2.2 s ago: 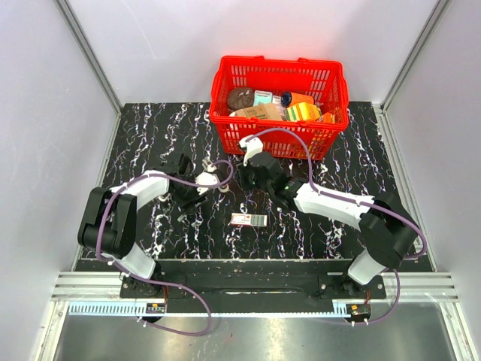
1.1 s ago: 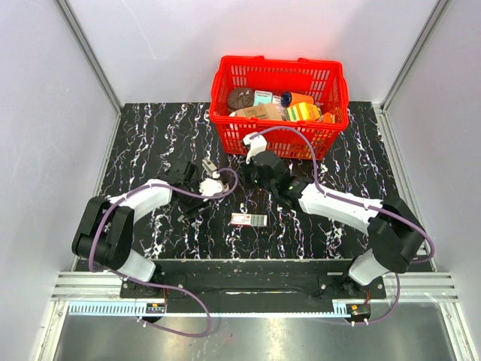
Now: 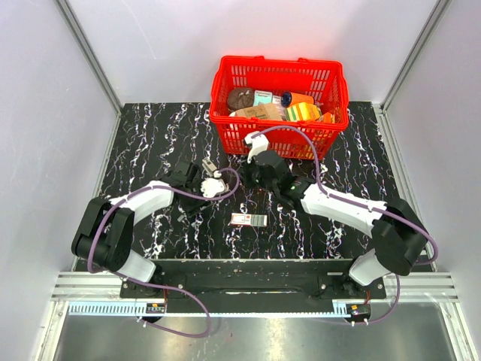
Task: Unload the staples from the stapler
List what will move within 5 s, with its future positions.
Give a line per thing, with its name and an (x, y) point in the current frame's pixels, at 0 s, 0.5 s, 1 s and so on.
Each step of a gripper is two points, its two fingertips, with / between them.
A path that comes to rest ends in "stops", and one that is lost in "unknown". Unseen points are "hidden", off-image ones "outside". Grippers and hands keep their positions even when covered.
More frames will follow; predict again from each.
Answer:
left gripper: (186, 212)/(190, 216) (184, 213)/(188, 216) (185, 213)/(188, 216) (185, 213)/(188, 216) (186, 214)/(188, 216) (187, 214)/(188, 215) (188, 212)/(189, 213) (194, 198)/(196, 200) (207, 169)/(207, 171) (217, 142)/(217, 144) (215, 143)/(215, 146)
right gripper: (241, 179)/(244, 187) (239, 172)/(243, 182) (240, 172)/(244, 181) (240, 171)/(244, 180) (240, 171)/(244, 180) (243, 171)/(246, 180) (244, 170)/(247, 179) (245, 168)/(248, 177) (237, 162)/(240, 169) (222, 156)/(225, 160) (218, 155)/(221, 159)

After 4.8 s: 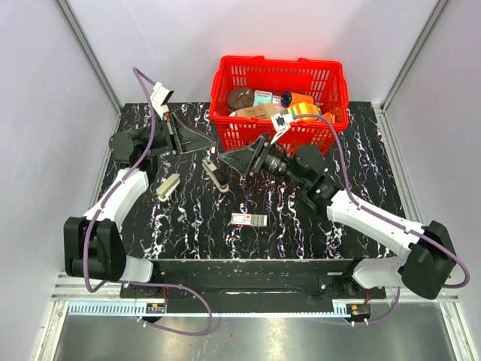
short silver staple strip: (213, 150) (213, 153) (215, 155) (215, 155) (226, 158) (259, 197) hidden hidden hidden hidden hidden
left gripper: (215, 142)/(215, 144) (216, 146)/(216, 148) (218, 147)/(218, 150) (218, 147)/(218, 150) (216, 139)/(217, 146) (227, 196)/(237, 195) (237, 208)/(244, 204) (238, 208)/(245, 204) (236, 210)/(245, 206) (228, 197)/(237, 193) (213, 190)/(222, 185)
right gripper: (219, 155)/(222, 159) (216, 154)/(219, 159) (214, 153)/(216, 157) (215, 154)/(216, 157) (224, 160)/(225, 162) (257, 199)/(258, 201) (279, 208)/(279, 210) (282, 209)/(283, 211) (283, 214)/(285, 215) (277, 212)/(278, 214) (264, 215)/(266, 215)

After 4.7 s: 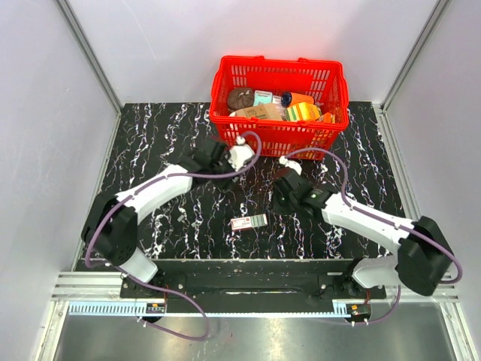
left gripper: (224, 191)/(233, 187) (203, 189)/(212, 184) (202, 191)/(211, 186) (201, 193)/(211, 188) (201, 193)/(210, 188) (201, 194)/(210, 188) (201, 194)/(210, 189) (201, 194)/(210, 189) (198, 196)/(208, 191) (193, 199)/(203, 194) (187, 205)/(197, 200)
right gripper: (274, 211)/(275, 213) (256, 217)/(259, 217) (256, 221)/(258, 221) stops

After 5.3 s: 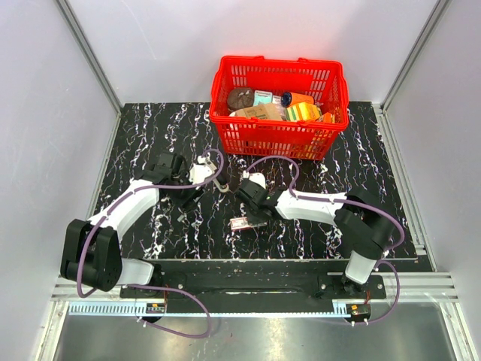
short silver staple strip: (181, 217) hidden hidden hidden hidden hidden hidden hidden hidden (234, 157) (234, 159)
left gripper: (185, 211)/(195, 205) (183, 221)/(192, 217) (181, 221)/(189, 217) (180, 219)/(185, 216) (180, 219)/(184, 217) (180, 218)/(183, 217) (180, 217)/(183, 216) (206, 176)/(207, 178) (226, 158)/(226, 160) (237, 152)/(237, 154) (238, 153)/(238, 156)
right gripper: (253, 223)/(259, 223) (252, 214)/(259, 215) (252, 211)/(259, 212) (252, 211)/(259, 212) (253, 211)/(259, 211) (253, 211)/(259, 211) (253, 211)/(259, 211) (253, 197)/(257, 203) (242, 178)/(246, 184) (233, 167)/(236, 172) (230, 164)/(232, 169)

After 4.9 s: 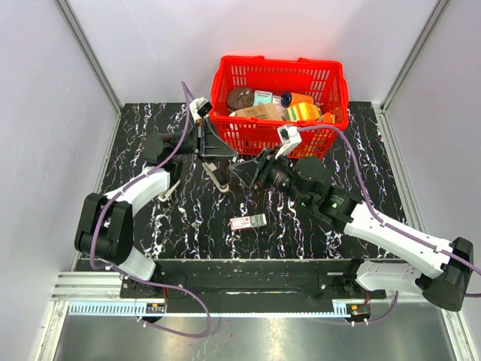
short silver staple strip: (234, 159) (234, 159) (234, 159) (238, 160) (247, 165) (249, 193) hidden hidden hidden hidden hidden
left gripper: (238, 153)/(238, 156) (238, 153)/(238, 156) (238, 153)/(238, 156) (236, 154)/(235, 161) (238, 143)/(236, 148) (227, 168)/(223, 174) (213, 194)/(220, 192) (208, 205)/(220, 200) stops
right gripper: (229, 165)/(232, 171) (231, 161)/(232, 166) (231, 158)/(232, 161) (233, 164)/(233, 166) (243, 170)/(244, 173) (249, 199)/(250, 201) (253, 214)/(255, 215) (254, 221)/(257, 221) stops

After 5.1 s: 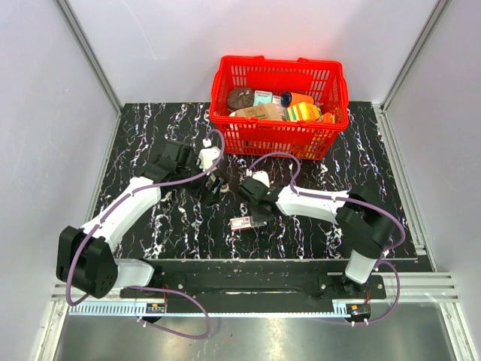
left gripper: (208, 206)/(220, 201) (208, 206)/(220, 201) (208, 206)/(220, 201) (208, 206)/(220, 201) (207, 207)/(219, 202) (207, 213)/(219, 208) (213, 221)/(225, 216) (220, 229)/(231, 224) stops
right gripper: (253, 220)/(256, 220) (253, 221)/(257, 221) (253, 222)/(258, 222) (253, 223)/(258, 223) (253, 219)/(259, 219) (254, 216)/(259, 216) (261, 215)/(265, 216) (269, 214)/(271, 216) (266, 217)/(268, 219) (263, 218)/(266, 219) (262, 218)/(264, 220)

